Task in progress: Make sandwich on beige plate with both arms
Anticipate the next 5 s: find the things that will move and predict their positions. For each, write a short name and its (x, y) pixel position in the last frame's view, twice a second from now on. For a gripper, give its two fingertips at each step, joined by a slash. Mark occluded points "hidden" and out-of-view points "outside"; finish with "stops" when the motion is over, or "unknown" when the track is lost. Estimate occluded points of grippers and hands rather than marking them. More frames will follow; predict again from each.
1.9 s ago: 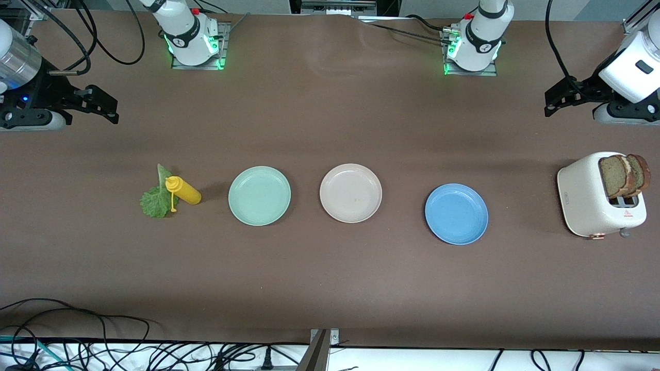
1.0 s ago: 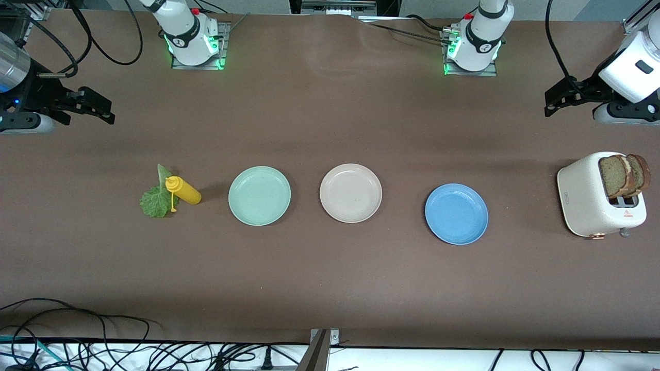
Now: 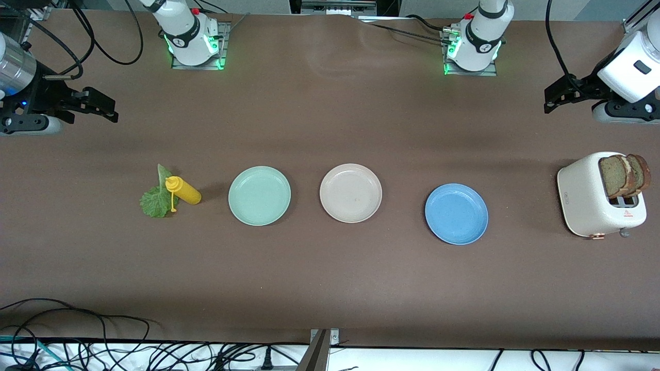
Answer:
robot's left gripper: (547, 109)/(591, 111) (549, 108)/(593, 110) (547, 109)/(590, 112) (546, 110)/(590, 112) (546, 110)/(590, 112) (546, 110)/(590, 112) (546, 110)/(589, 113) (546, 110)/(589, 113) (556, 122)/(598, 123) (598, 145)/(637, 147) (614, 166)/(650, 165)
robot's right gripper: (74, 120)/(114, 119) (77, 120)/(116, 119) (76, 120)/(115, 120) (77, 120)/(116, 119) (76, 121)/(115, 119) (75, 121)/(114, 120) (75, 121)/(114, 120) (75, 121)/(113, 120) (81, 132)/(115, 134) (96, 145)/(128, 148) (110, 155)/(139, 157)

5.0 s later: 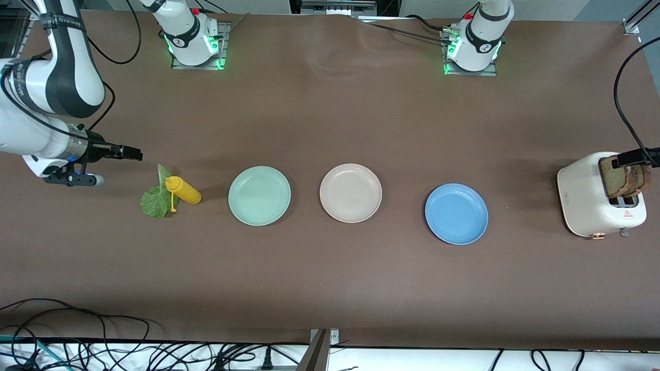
slice of brown bread: (613, 178) (613, 178) (613, 178) (613, 178) (613, 178) (616, 172) (598, 168) (519, 159) (421, 167) (360, 180) (347, 180)
green lettuce leaf: (159, 195) (159, 195) (159, 195) (159, 195) (159, 195) (158, 196) (156, 198) (137, 194) (121, 188) (126, 183) (141, 181)
robot's left gripper: (615, 164)/(651, 163) (602, 173)/(636, 172) (600, 170)/(635, 170) (606, 170)/(623, 170) (612, 170)/(617, 170) (627, 161)/(631, 161) (614, 154)/(618, 154) (533, 145)/(537, 146) (425, 155)/(428, 157) (366, 173)/(368, 173) (356, 173)/(358, 174)
robot's right gripper: (109, 154)/(139, 157) (118, 162)/(147, 164) (130, 168)/(157, 170) (138, 172)/(164, 174) (145, 174)/(169, 176) (150, 174)/(171, 176) (159, 175)/(161, 175) (142, 171)/(142, 171) (123, 163)/(123, 163) (126, 156)/(127, 156) (146, 153)/(147, 153)

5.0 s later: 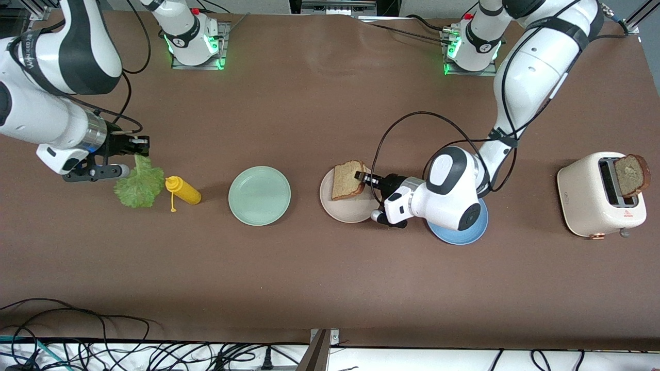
green lettuce leaf: (139, 180) (165, 182) (202, 181) (240, 179) (280, 180) (313, 183) (330, 185) (342, 189) (351, 191) (356, 192) (357, 192)
robot's left gripper: (356, 173)/(358, 174) (355, 174)/(360, 177) (365, 184)/(382, 191) (407, 191)/(428, 202) (463, 180)/(494, 193) (509, 145)/(550, 156) (531, 137)/(575, 144) (529, 126)/(571, 132) stops
robot's right gripper: (144, 153)/(145, 153) (171, 153)/(172, 153) (208, 154)/(209, 154) (248, 151)/(249, 152) (286, 153)/(287, 153) (315, 159)/(316, 159) (333, 158)/(334, 157) (344, 168)/(344, 168) (354, 170)/(354, 170) (356, 172)/(359, 172) (348, 172)/(370, 169)

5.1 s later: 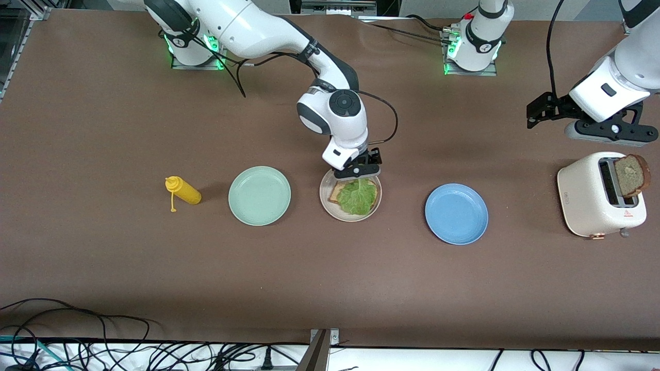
robot's left gripper: (530, 124)/(572, 130) (530, 124)/(572, 130) (530, 124)/(572, 130) (530, 124)/(572, 130) (530, 124)/(572, 130) (530, 124)/(572, 130) (529, 124)/(571, 129) (529, 124)/(571, 129) (530, 124)/(572, 130) (534, 126)/(576, 131) (561, 144)/(601, 145)
robot's right gripper: (344, 173)/(370, 169) (311, 175)/(342, 174) (254, 179)/(287, 178) (190, 175)/(227, 178) (149, 167)/(188, 174) (90, 157)/(126, 171) (88, 150)/(126, 156) (76, 146)/(115, 149) (60, 147)/(99, 150) (66, 147)/(104, 149) (100, 165)/(135, 155)

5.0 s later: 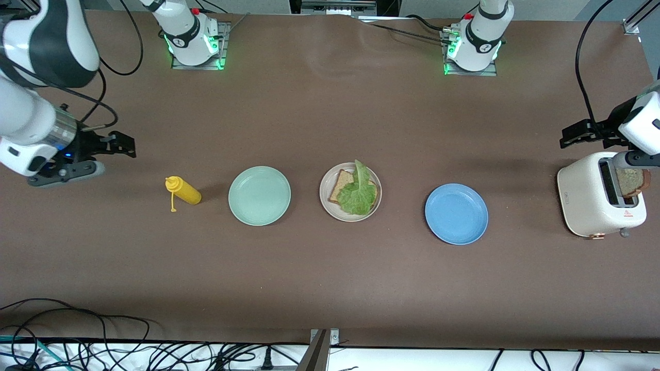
robot's left gripper: (562, 144)/(602, 144) (541, 141)/(581, 145) (535, 138)/(576, 142) (535, 137)/(575, 142) (533, 137)/(574, 141) (543, 130)/(584, 133) (541, 128)/(582, 132) (541, 128)/(582, 132) (538, 128)/(580, 132) (540, 128)/(583, 132) (549, 121)/(593, 125)
robot's right gripper: (96, 163)/(132, 154) (132, 180)/(159, 160) (133, 178)/(152, 153) (141, 186)/(157, 161) (151, 192)/(166, 169) (161, 197)/(176, 174) (170, 201)/(185, 178) (174, 202)/(189, 180) (175, 202)/(190, 180) (182, 202)/(196, 179) (190, 196)/(196, 187)

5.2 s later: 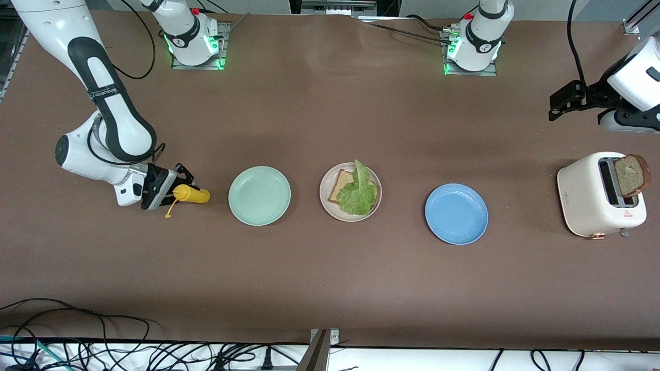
yellow mustard bottle: (192, 195) (199, 194) (217, 186) (237, 177) hidden (299, 166) hidden hidden (309, 147) (307, 150) (304, 153)
robot's right gripper: (192, 197)/(197, 189) (197, 196)/(201, 192) (207, 186)/(211, 182) (242, 171)/(246, 167) (277, 162)/(281, 158) (296, 166)/(299, 161) (296, 162)/(299, 157) (303, 154)/(306, 150) (311, 142)/(313, 137) (301, 148)/(303, 143) (302, 148)/(304, 143)

